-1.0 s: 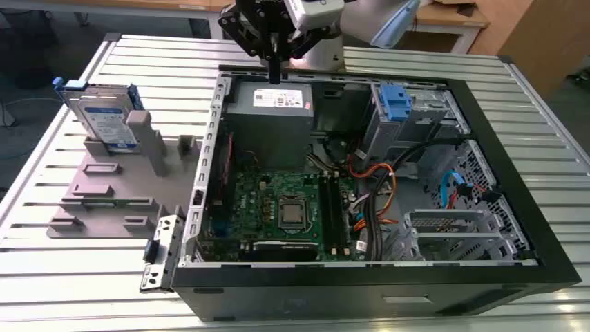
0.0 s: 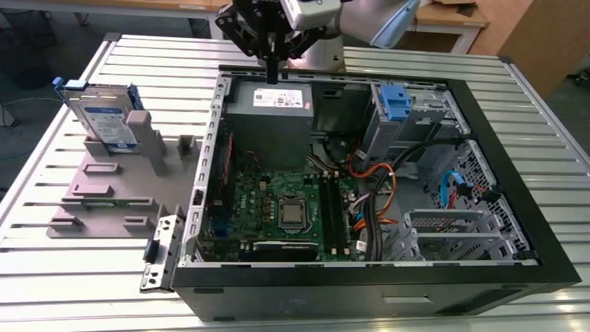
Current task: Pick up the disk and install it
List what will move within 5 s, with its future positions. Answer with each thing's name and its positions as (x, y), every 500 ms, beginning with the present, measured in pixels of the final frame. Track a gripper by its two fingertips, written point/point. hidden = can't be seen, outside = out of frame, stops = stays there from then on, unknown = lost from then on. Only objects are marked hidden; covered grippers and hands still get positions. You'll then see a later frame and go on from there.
gripper: (276, 81)/(276, 81) (274, 81)/(273, 81) (273, 81)/(273, 81) (273, 81)/(272, 81) (268, 81)/(268, 81) (262, 81)/(262, 81) (256, 81)/(255, 81) (249, 81)/(249, 81) (242, 81)/(242, 81) (235, 81)/(235, 81) (234, 81)/(233, 81)

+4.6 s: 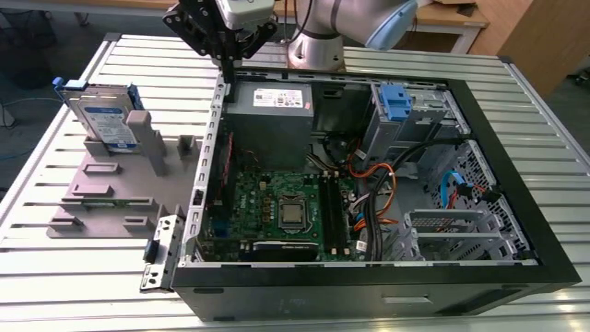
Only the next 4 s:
gripper: (235, 81)/(234, 81) (234, 81)/(233, 81) (233, 81)/(233, 81) (229, 81)/(229, 81) (223, 81)/(223, 81) (219, 81)/(219, 81) (213, 82)/(212, 82) (208, 83)/(208, 83) (203, 83)/(202, 83)

